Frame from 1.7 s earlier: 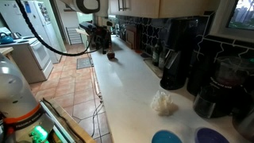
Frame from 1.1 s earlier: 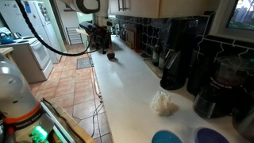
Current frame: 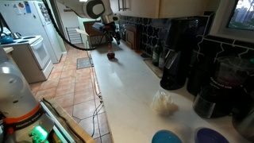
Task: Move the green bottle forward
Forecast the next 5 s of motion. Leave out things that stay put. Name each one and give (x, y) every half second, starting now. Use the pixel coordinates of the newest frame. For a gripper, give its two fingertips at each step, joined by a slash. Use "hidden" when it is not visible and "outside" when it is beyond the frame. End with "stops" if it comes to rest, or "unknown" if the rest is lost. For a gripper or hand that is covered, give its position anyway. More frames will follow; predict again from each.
gripper: (119, 44)/(113, 41) (128, 46)/(123, 43) (131, 49)/(126, 46) (131, 48)/(126, 45) (138, 47)/(133, 44) (150, 46)/(144, 44) (154, 45)/(149, 43) (156, 45)/(151, 42) (156, 44)/(151, 42) (159, 44)/(153, 42) (162, 46)/(156, 44)

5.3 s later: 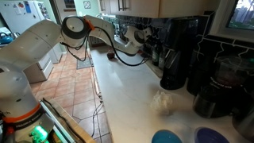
green glass bottle: (156, 54) (155, 54) (155, 54) (152, 53) (152, 52) (152, 52) (152, 52) (152, 52) (152, 53) (151, 53) (150, 52)
gripper: (162, 44)/(159, 43) (161, 42)/(161, 42) (161, 42)/(160, 42) (157, 42)/(156, 42) (156, 42)/(155, 42) (157, 42)/(154, 41) (158, 42)/(151, 40) (157, 41)/(153, 40) (155, 41)/(152, 40) stops

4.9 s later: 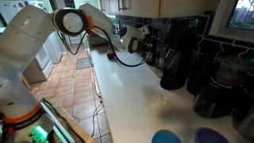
green glass bottle: (150, 52) (148, 51) (144, 49) (138, 49) (129, 50) (127, 49) (124, 49) (121, 49) (120, 50) (119, 51) (118, 51)
gripper: (155, 40)/(152, 39) (154, 39)/(151, 39) (149, 37)/(146, 36) (140, 37)/(137, 37) (130, 38)/(127, 38) (121, 37)/(118, 38) (119, 38)/(116, 38) (120, 37)/(116, 37) (119, 39)/(116, 40) (118, 40)/(114, 40) (117, 40)/(114, 40)

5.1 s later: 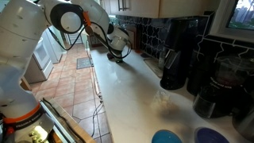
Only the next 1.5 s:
gripper: (118, 39)/(114, 40) (121, 36)/(112, 37) (118, 41)/(108, 41) (113, 43)/(103, 43)

